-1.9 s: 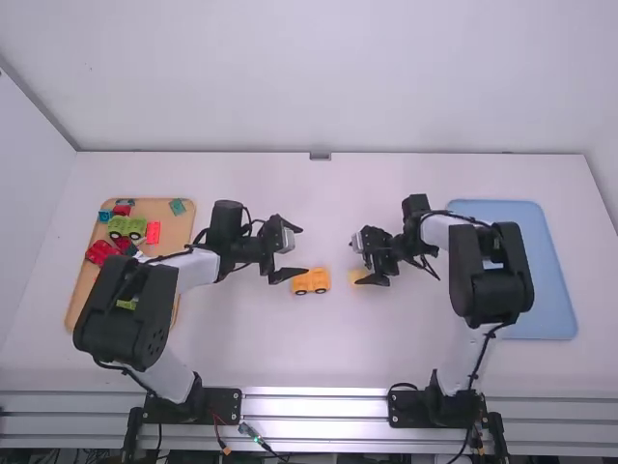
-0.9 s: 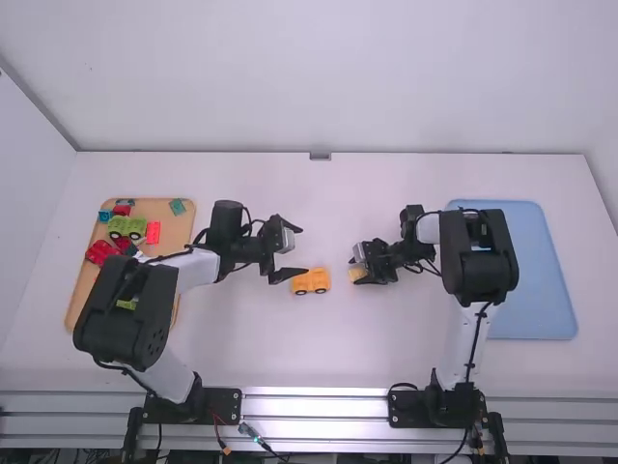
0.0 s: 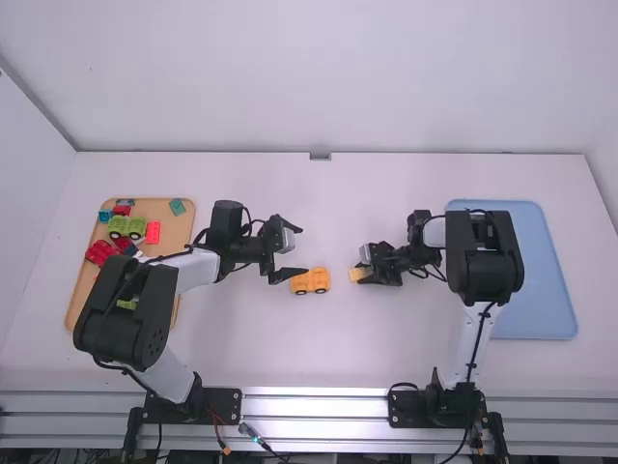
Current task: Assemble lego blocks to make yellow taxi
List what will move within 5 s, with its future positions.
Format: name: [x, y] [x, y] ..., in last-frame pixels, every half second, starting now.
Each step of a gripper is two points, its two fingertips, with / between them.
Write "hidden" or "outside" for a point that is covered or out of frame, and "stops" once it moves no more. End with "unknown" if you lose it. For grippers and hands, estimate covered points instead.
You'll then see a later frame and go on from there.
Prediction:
yellow lego brick: [358, 275] [355, 275] [351, 256] [342, 255] [333, 254] [331, 253] [330, 253] [328, 257] [326, 263] stops
robot's left gripper: [303, 231]/[308, 269] [302, 235]/[307, 273] [297, 258]/[303, 295] [304, 261]/[307, 295] [304, 264]/[307, 299] [308, 264]/[309, 293] [311, 265]/[311, 285] stops
robot's right gripper: [358, 281]/[356, 269] [356, 279]/[354, 269] [351, 262]/[349, 253] [345, 257]/[343, 247] [332, 261]/[332, 250] [331, 261]/[331, 251] [330, 260]/[331, 249] [324, 264]/[325, 254] [327, 270]/[328, 260] [326, 272]/[327, 261] [323, 274]/[324, 263]

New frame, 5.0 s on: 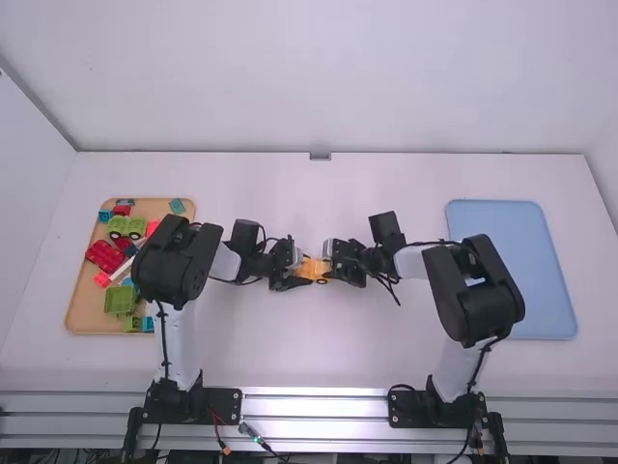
robot's right gripper: [323, 274]/[324, 263] [323, 272]/[324, 261] [322, 272]/[322, 262] [325, 272]/[325, 262] [320, 272]/[321, 262] [321, 271]/[321, 261] [323, 270]/[324, 260] [322, 270]/[323, 260] [321, 274]/[323, 253] [328, 255]/[328, 255] [324, 261]/[324, 261]

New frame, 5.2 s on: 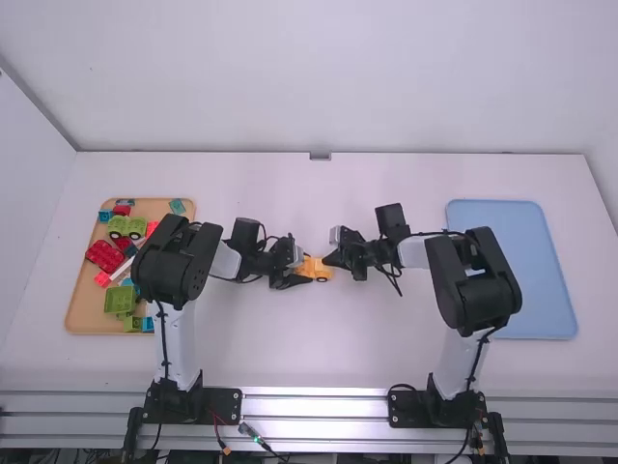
robot's left gripper: [310, 259]/[311, 279] [310, 258]/[311, 278] [310, 258]/[311, 278] [310, 258]/[311, 278] [310, 258]/[311, 278] [310, 258]/[311, 278] [310, 258]/[311, 278] [310, 258]/[311, 278] [310, 258]/[311, 278] [308, 251]/[312, 284] [281, 244]/[293, 275]
robot's right gripper: [323, 261]/[323, 261] [319, 267]/[319, 267] [318, 266]/[318, 266] [324, 261]/[324, 261] [320, 263]/[320, 263] [319, 262]/[319, 262] [318, 263]/[318, 263] [318, 262]/[318, 262] [325, 254]/[328, 226] [330, 258]/[338, 222] [330, 258]/[338, 222]

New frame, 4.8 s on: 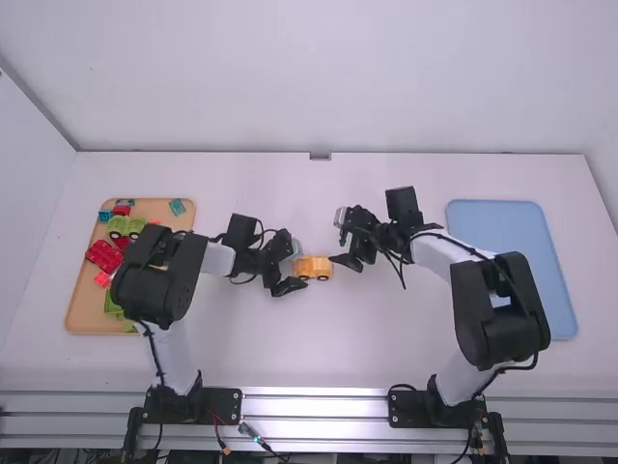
robot's left gripper: [300, 253]/[307, 284] [237, 227]/[259, 256] [148, 254]/[187, 243] [127, 263]/[162, 240] [140, 252]/[165, 236] [154, 259]/[175, 250] [150, 267]/[171, 258] [152, 270]/[172, 261] [156, 271]/[169, 265] [156, 265]/[164, 261] [158, 257]/[166, 251]
robot's right gripper: [330, 258]/[338, 222] [330, 256]/[338, 220] [329, 252]/[337, 215] [327, 244]/[337, 208] stops

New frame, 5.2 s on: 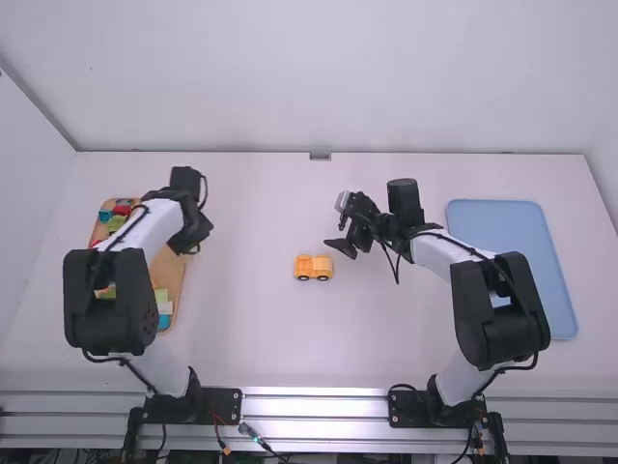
robot's left gripper: [183, 245]/[191, 239] [242, 258]/[247, 249] [262, 274]/[263, 263] [261, 278]/[261, 268] [266, 275]/[267, 262] [262, 288]/[265, 253] [247, 242]/[275, 215] [244, 197]/[278, 218] [276, 204]/[279, 242] [254, 217]/[255, 253] [265, 230]/[266, 266]
robot's right gripper: [325, 241]/[338, 206] [325, 241]/[338, 206] [327, 248]/[338, 213] [351, 278]/[350, 237] [349, 281]/[345, 238] [349, 281]/[345, 238] [349, 281]/[345, 238] [348, 278]/[345, 235] [347, 275]/[345, 232] [351, 271]/[350, 229] [347, 276]/[345, 233]

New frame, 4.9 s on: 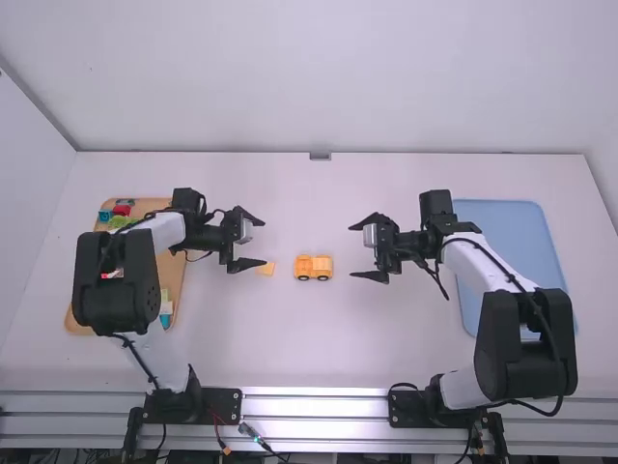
yellow lego brick: [265, 267] [265, 267] [265, 267] [265, 267] [266, 267] [266, 265] [266, 257] [266, 250] [267, 243] [280, 246] [293, 250]
robot's left gripper: [265, 225]/[266, 262] [264, 247]/[262, 280] [267, 251]/[264, 278] [270, 257]/[267, 276] [274, 261]/[271, 276] [272, 259]/[270, 273] [272, 263]/[270, 273] [272, 254]/[271, 264] [273, 239]/[272, 249] [289, 245]/[289, 255] [299, 246]/[299, 257]
robot's right gripper: [350, 273]/[348, 231] [337, 288]/[330, 246] [336, 287]/[329, 246] [333, 280]/[329, 239] [333, 280]/[330, 239] [333, 281]/[330, 240] [334, 280]/[330, 239] [334, 279]/[331, 238] [334, 276]/[331, 235] [332, 276]/[329, 235] [338, 270]/[339, 231]

